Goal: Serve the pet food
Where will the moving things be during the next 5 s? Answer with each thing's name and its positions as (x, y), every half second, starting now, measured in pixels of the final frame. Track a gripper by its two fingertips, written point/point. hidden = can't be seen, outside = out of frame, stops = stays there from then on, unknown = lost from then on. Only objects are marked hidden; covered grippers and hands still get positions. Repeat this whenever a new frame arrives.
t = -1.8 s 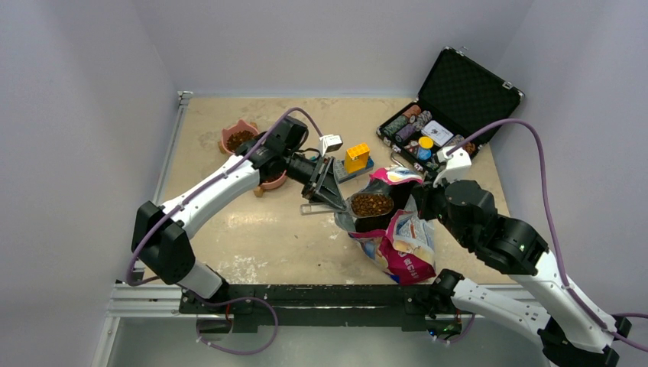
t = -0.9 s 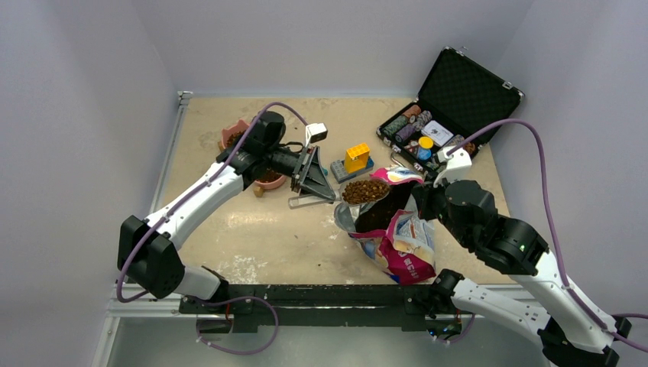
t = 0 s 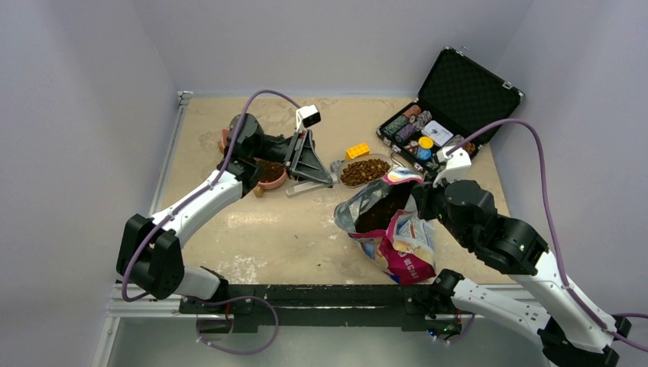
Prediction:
clear plastic scoop: (346, 176) (331, 155) (305, 137) (277, 117) (257, 106) (246, 112) (234, 118) (229, 134) (229, 144) (229, 148) (225, 151)
robot's left gripper: (332, 183)/(332, 180) (316, 159)/(316, 155) (300, 131)/(299, 127) (273, 119)/(271, 114) (250, 115)/(248, 111) (243, 124)/(241, 119) (233, 128)/(231, 124) (228, 143)/(227, 139) (226, 154)/(225, 149) (225, 160)/(225, 154) (222, 158)/(222, 152)

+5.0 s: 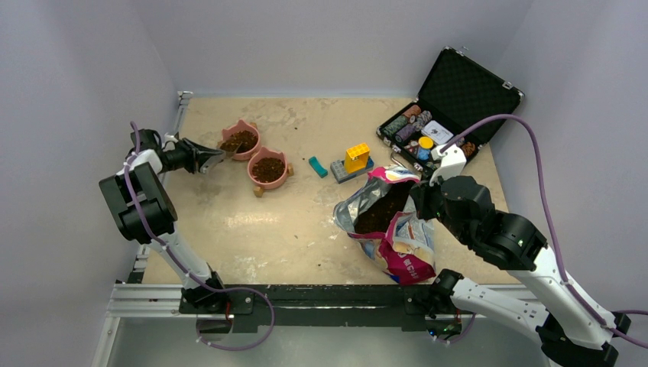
clear plastic scoop: (225, 151) (222, 151) (223, 148) (223, 145) (228, 141) (227, 135) (230, 134) (258, 153) (293, 191) (278, 216) (281, 224)
robot's left gripper: (222, 158)/(222, 152) (224, 155)/(225, 150) (230, 150)/(231, 144) (224, 145)/(227, 140) (230, 144)/(234, 139) (227, 137)/(231, 133) (225, 139)/(230, 135) (263, 140)/(267, 136) (290, 198)/(297, 197) (278, 226)/(284, 225) (266, 232)/(292, 228)

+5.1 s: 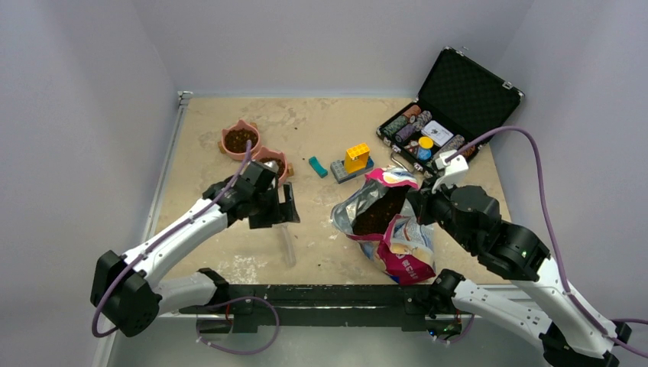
colourful pet food bag: (389, 225) (388, 224) (382, 221) (361, 214) (331, 205) (332, 205) (333, 204) (333, 204) (335, 206) stops
robot's left gripper: (272, 226)/(298, 221) (331, 182)/(350, 194) (356, 187)/(356, 187) (305, 174)/(305, 174) (302, 171)/(302, 171) (283, 165)/(304, 155) (298, 179)/(316, 156) (295, 177)/(312, 150) (306, 165)/(312, 153) (307, 160)/(307, 160) (295, 167)/(299, 153)
robot's right gripper: (406, 194)/(406, 194) (395, 193)/(395, 193) (392, 194)/(392, 194) (348, 217)/(367, 192) (358, 236)/(374, 206) (362, 214)/(362, 214) (361, 215)/(361, 215) (366, 214)/(366, 214) (367, 213)/(367, 213) (378, 223)/(379, 220) (328, 203)/(343, 179)

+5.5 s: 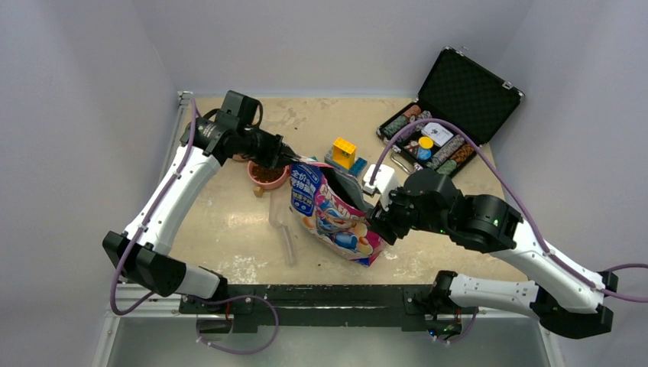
clear plastic scoop: (281, 225) (281, 225) (281, 225) (281, 225) (279, 226) (264, 230) (260, 234) (267, 228) stops
robot's left gripper: (298, 159)/(298, 158) (290, 156)/(290, 156) (283, 165)/(284, 163) (285, 174)/(294, 156) (291, 162)/(291, 162) (281, 173)/(288, 158) (305, 183)/(315, 167) (304, 177)/(304, 177) (304, 183)/(313, 167) (321, 176)/(321, 176) (312, 180)/(312, 180)
robot's right gripper: (367, 226)/(376, 207) (375, 210)/(375, 210) (374, 212)/(374, 212) (364, 218)/(375, 200) (365, 201)/(365, 201) (362, 207)/(364, 205) (346, 201)/(351, 192) (353, 201)/(353, 201) (345, 201)/(350, 193) (342, 186)/(343, 186) (344, 197)/(344, 197)

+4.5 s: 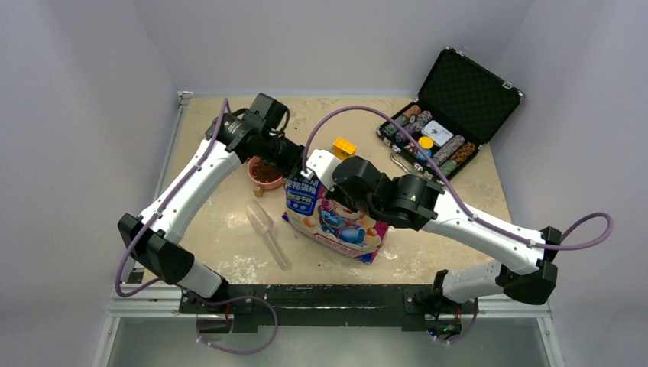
robot's left gripper: (320, 175)/(320, 175) (311, 180)/(312, 178) (296, 171)/(300, 161) (301, 171)/(301, 171) (292, 173)/(292, 173) (286, 172)/(286, 172) (280, 178)/(284, 169) (298, 190)/(307, 173) (311, 181)/(313, 178) (308, 183)/(308, 183) (300, 192)/(307, 174)
robot's right gripper: (343, 185)/(343, 185) (344, 197)/(344, 197) (324, 194)/(330, 184) (331, 192)/(331, 192) (342, 209)/(351, 196) (363, 205)/(363, 205) (369, 209)/(369, 209) (365, 208)/(366, 207) (348, 209)/(357, 193) (352, 204)/(352, 204) (353, 207)/(353, 207)

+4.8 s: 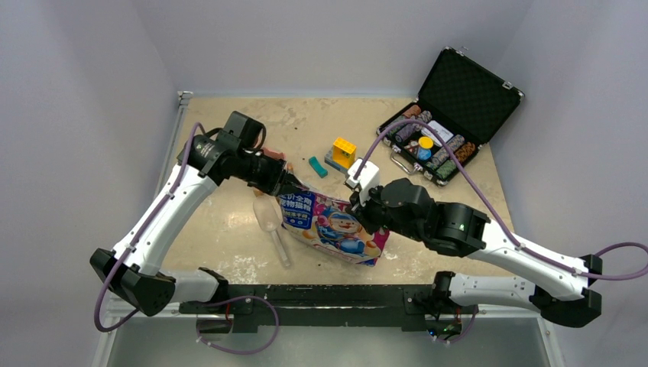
robot's left gripper: (305, 188)/(305, 188) (312, 195)/(321, 175) (326, 184)/(326, 184) (319, 190)/(319, 190) (304, 189)/(315, 161) (288, 188)/(295, 167) (293, 177)/(295, 173) (294, 175)/(295, 174) (294, 181)/(299, 166) (316, 200)/(324, 177) (333, 195)/(336, 188)
robot's right gripper: (349, 207)/(349, 207) (343, 209)/(355, 193) (344, 191)/(344, 191) (340, 201)/(340, 201) (334, 208)/(341, 195) (322, 188)/(322, 187) (325, 198)/(327, 193) (337, 197)/(339, 193) (336, 204)/(340, 198) (341, 208)/(346, 199) (343, 202)/(344, 201)

